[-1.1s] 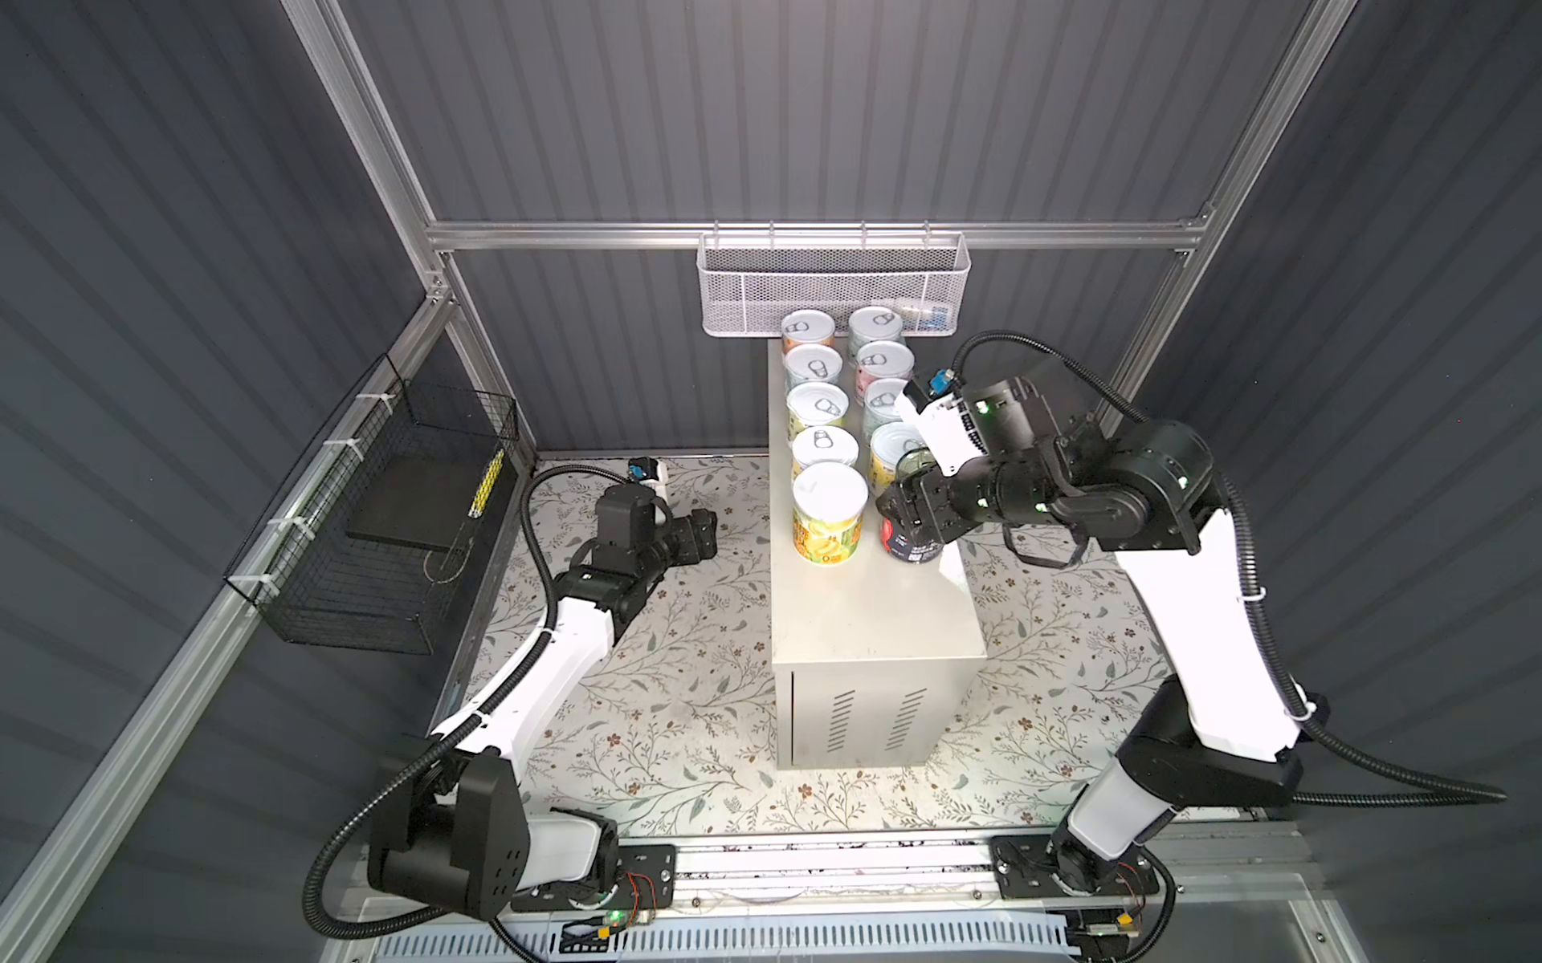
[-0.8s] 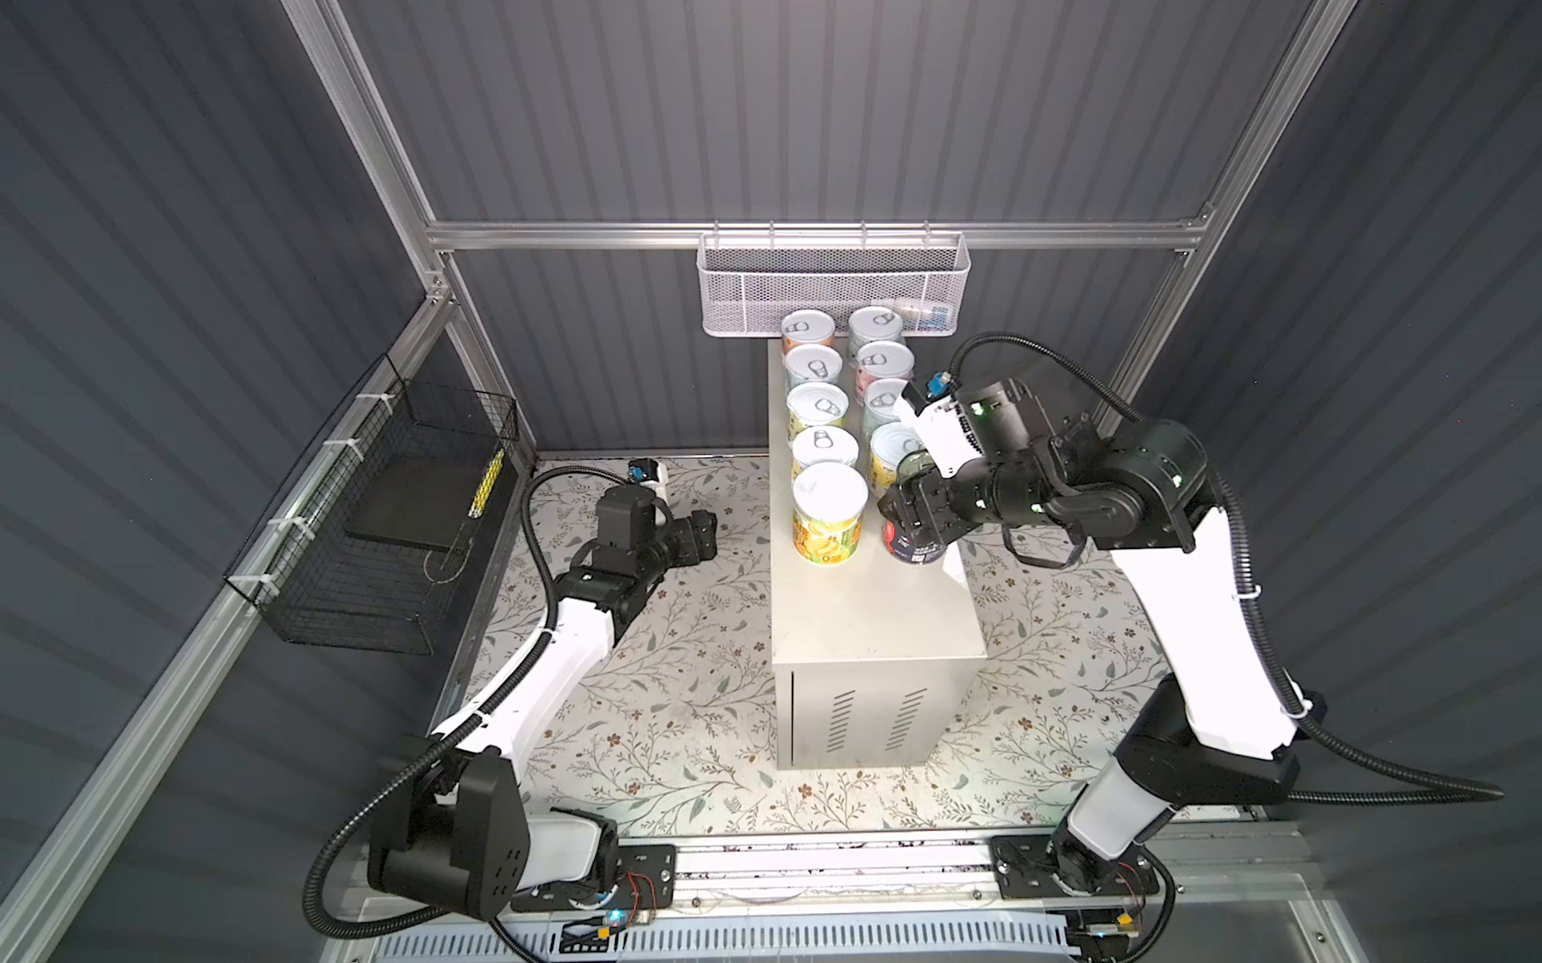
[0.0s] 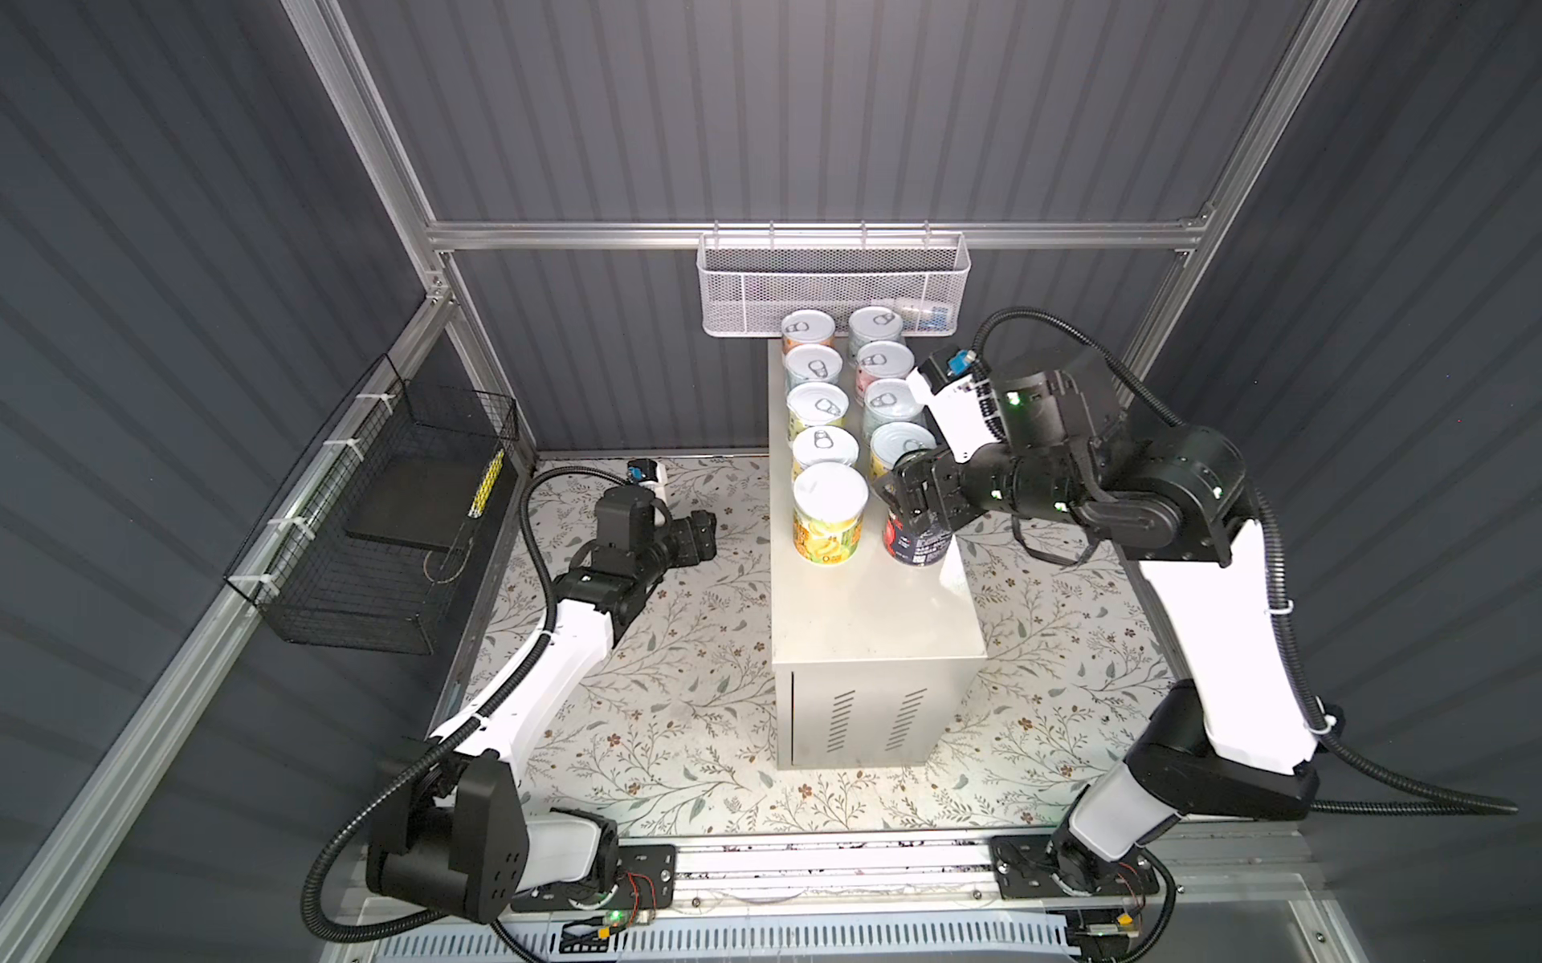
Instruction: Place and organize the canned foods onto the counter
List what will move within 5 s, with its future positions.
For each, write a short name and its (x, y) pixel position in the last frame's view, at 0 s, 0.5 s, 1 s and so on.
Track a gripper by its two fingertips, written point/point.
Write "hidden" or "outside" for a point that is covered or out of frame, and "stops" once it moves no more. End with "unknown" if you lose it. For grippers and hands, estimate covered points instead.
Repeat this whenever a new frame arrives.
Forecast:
robot's left gripper: (664, 525)/(714, 519) (664, 525)/(714, 519) (664, 524)/(713, 518) (671, 527)/(718, 522) (673, 523)/(720, 518) (673, 523)/(720, 518) (674, 526)/(721, 520) (658, 526)/(711, 520) (633, 546)/(693, 545) (610, 569)/(670, 569) (600, 593)/(656, 592)
robot's right gripper: (873, 483)/(935, 449) (898, 467)/(964, 428) (989, 538)/(1030, 513) (947, 554)/(988, 530) (925, 538)/(965, 514) (910, 536)/(948, 511) (909, 538)/(949, 511) (1013, 554)/(1080, 536) (1043, 533)/(1109, 550) (1018, 545)/(1079, 557) (1019, 558)/(1079, 567)

